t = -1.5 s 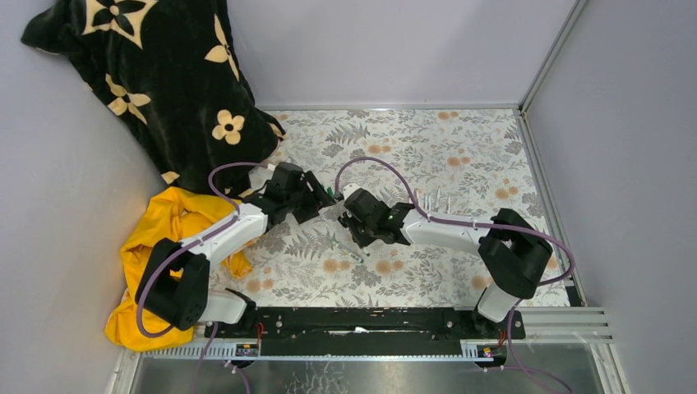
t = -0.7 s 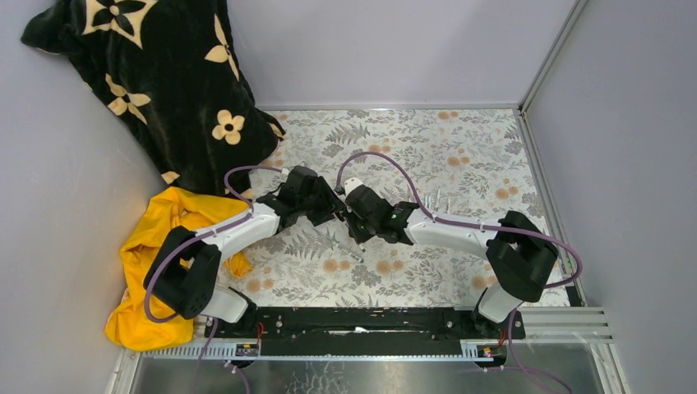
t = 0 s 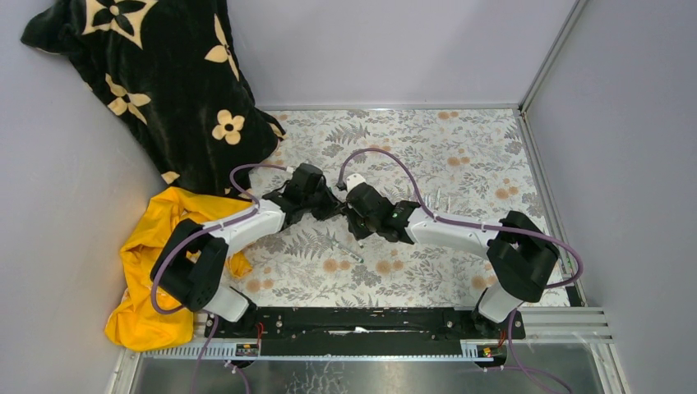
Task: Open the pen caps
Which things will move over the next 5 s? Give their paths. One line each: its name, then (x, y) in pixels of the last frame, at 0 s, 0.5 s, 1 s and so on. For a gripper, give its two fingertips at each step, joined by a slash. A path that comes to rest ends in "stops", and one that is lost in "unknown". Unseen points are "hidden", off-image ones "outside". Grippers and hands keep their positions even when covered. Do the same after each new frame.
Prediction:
white marker pen: (353, 229) (365, 232) (376, 236) (393, 223) (403, 218) stops
robot's left gripper: (345, 209)/(345, 209) (352, 198)/(352, 198) (332, 163)/(332, 163) (319, 188)/(321, 188) (311, 195)/(317, 192) (309, 194)/(315, 190) (306, 189)/(316, 182) (302, 200)/(317, 189) (298, 209)/(313, 196) (295, 213)/(310, 199) (295, 215)/(311, 202)
robot's right gripper: (352, 227)/(352, 227) (359, 219)/(359, 219) (374, 237)/(374, 237) (397, 217)/(397, 217) (404, 218)/(404, 218) (406, 216)/(410, 216) (404, 208)/(413, 206) (368, 219)/(380, 212) (349, 247)/(360, 238) (346, 253)/(355, 246) (349, 250)/(349, 250)

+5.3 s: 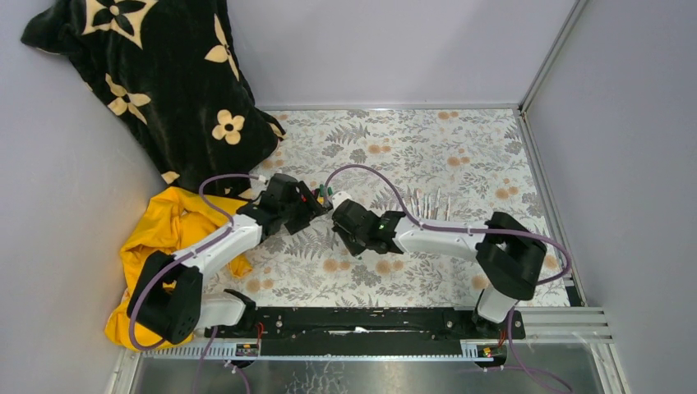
white marker pen: (334, 232) hidden (362, 225) (364, 224) (373, 222) (376, 221) (378, 221) (385, 227) (391, 231) (395, 227) (398, 223)
robot's left gripper: (309, 222)/(325, 210) (330, 216)/(345, 206) (343, 212)/(353, 206) (353, 206)/(355, 204) (363, 199)/(365, 198) (369, 198)/(371, 197) (371, 199)/(373, 198) (374, 195)/(376, 193) (356, 169)/(358, 168) (330, 194)/(333, 193) (317, 205)/(326, 200)
robot's right gripper: (349, 244)/(349, 244) (354, 237)/(354, 237) (358, 229)/(358, 229) (362, 227)/(362, 227) (370, 223)/(370, 223) (370, 222)/(374, 220) (374, 220)/(374, 220) (378, 218)/(378, 218) (389, 231)/(389, 231) (394, 222)/(394, 222) (402, 222)/(402, 222)

